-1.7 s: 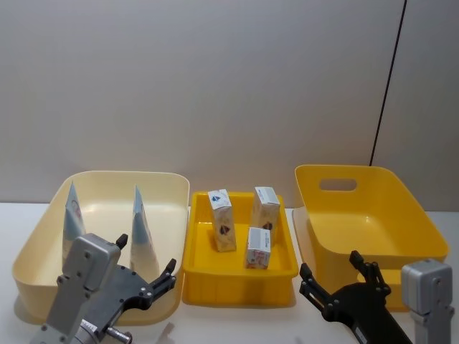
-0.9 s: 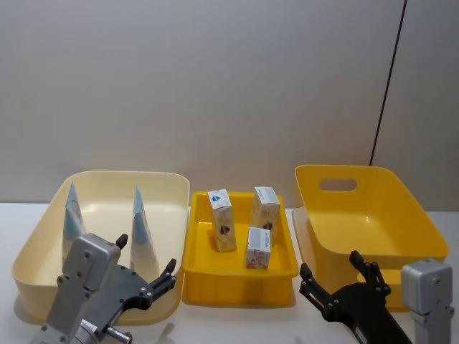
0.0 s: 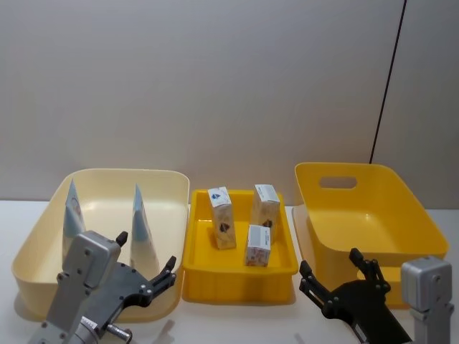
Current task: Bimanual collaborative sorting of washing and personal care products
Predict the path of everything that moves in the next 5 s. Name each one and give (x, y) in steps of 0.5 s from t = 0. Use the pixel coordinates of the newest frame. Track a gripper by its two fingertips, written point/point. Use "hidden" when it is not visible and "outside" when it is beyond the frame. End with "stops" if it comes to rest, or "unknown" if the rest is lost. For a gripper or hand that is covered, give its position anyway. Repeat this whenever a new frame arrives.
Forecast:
robot's right gripper: (303, 268)/(351, 254) (303, 268)/(351, 254) (303, 266)/(350, 253) (294, 257)/(341, 244) (278, 239)/(325, 229) (260, 234)/(308, 227) (247, 238)/(293, 233) (239, 241)/(284, 236) (233, 245)/(278, 238) (233, 247)/(276, 239) (242, 245)/(267, 240)

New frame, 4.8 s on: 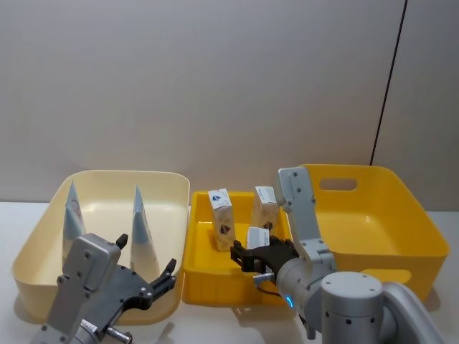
pink and white soap box: (257, 253) (255, 245) (253, 238) (252, 230) (301, 177) (351, 123) (358, 145) (354, 185) (353, 251) stops
robot's right gripper: (238, 246)/(271, 240) (245, 245)/(264, 241) (244, 243)/(264, 239) (243, 216)/(263, 211) (269, 154)/(291, 150) (344, 104)/(367, 100) (380, 124)/(403, 120) (358, 172)/(379, 170) (330, 201)/(362, 196) (321, 208)/(364, 201) (333, 182)/(379, 174)

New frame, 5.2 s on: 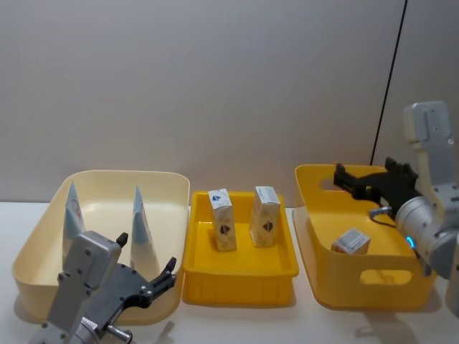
blue and white tube: (143, 239) (143, 239) (143, 239) (143, 239) (142, 239) (142, 239) (139, 238) (136, 237) (135, 236) (134, 234) (134, 233)
robot's left gripper: (127, 236)/(173, 261) (129, 233)/(173, 256) (115, 224)/(160, 245) (113, 211)/(159, 231) (116, 208)/(160, 227) (120, 206)/(159, 224) (130, 210)/(149, 219) (134, 213)/(144, 217) (133, 211)/(143, 215) (129, 210)/(139, 214) (132, 210)/(142, 214)
robot's right gripper: (340, 167)/(388, 159) (354, 142)/(405, 134) (359, 135)/(411, 125) (360, 132)/(412, 123) stops

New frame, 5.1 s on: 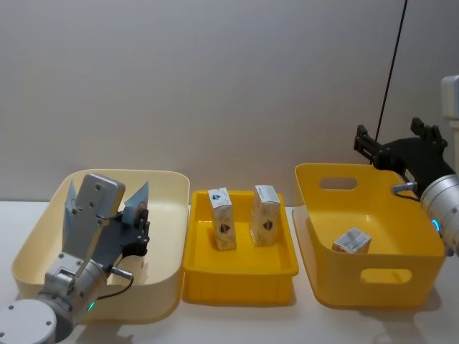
blue and white tube: (133, 232) (140, 204) (148, 173) (162, 132) (172, 113) (177, 112) (181, 110) (183, 106) (184, 106) (185, 108) (185, 110)
robot's left gripper: (134, 209)/(144, 213) (140, 186)/(150, 190) (151, 141)/(162, 147) (164, 99)/(175, 105) (173, 82)/(183, 88) (177, 85)/(188, 90) (182, 85)/(192, 90) (183, 78)/(194, 84) (183, 79)/(193, 85) (186, 83)/(197, 89) (187, 86)/(197, 92)
robot's right gripper: (360, 131)/(413, 122) (360, 131)/(413, 122) (358, 132)/(410, 122) (329, 134)/(378, 117) (293, 145)/(336, 120) (269, 146)/(311, 119) (222, 149)/(263, 125) (184, 167)/(221, 143) (186, 149)/(226, 126) (181, 146)/(221, 122) (178, 145)/(218, 121)

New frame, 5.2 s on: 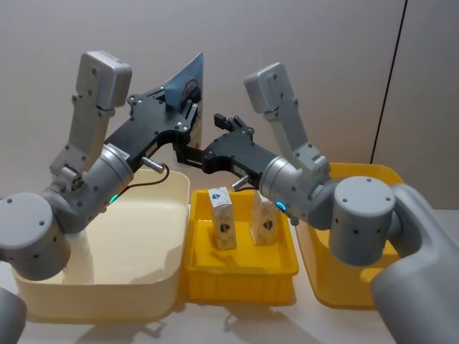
blue and white tube: (184, 112) (180, 117) (178, 119) (178, 118) (177, 117) (177, 117) (177, 117) (177, 117) (189, 114) (232, 104) (283, 92)
robot's left gripper: (186, 87)/(197, 93) (184, 88)/(194, 94) (181, 85)/(191, 91) (179, 84)/(189, 90) (178, 84)/(189, 90) (178, 84)/(189, 90) (178, 84)/(189, 90) (173, 80)/(196, 92) (163, 74)/(206, 98) stops
robot's right gripper: (177, 144)/(216, 120) (164, 148)/(202, 124) (154, 147)/(192, 123) (157, 143)/(183, 126) (158, 141)/(181, 127) (159, 140)/(179, 127) (160, 140)/(179, 127) (160, 140)/(179, 128) (170, 141)/(189, 128) (220, 134)/(239, 120) (274, 120)/(294, 107)

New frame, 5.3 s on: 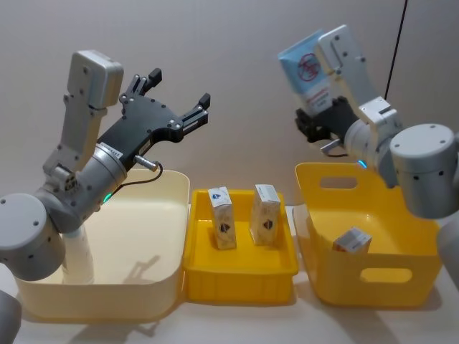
blue and white tube: (313, 85) (356, 100) (386, 137) (399, 176) (402, 191) (397, 196) (371, 205) (344, 201) (340, 204) (341, 207) (341, 209)
robot's right gripper: (306, 113)/(328, 102) (353, 123)/(375, 112) (379, 155)/(407, 144) (380, 170)/(424, 153) (383, 174)/(427, 157) (378, 177)/(421, 160) (350, 183)/(388, 164) (324, 184)/(355, 163) (320, 188)/(347, 165) (321, 190)/(347, 167) (322, 191)/(347, 167)

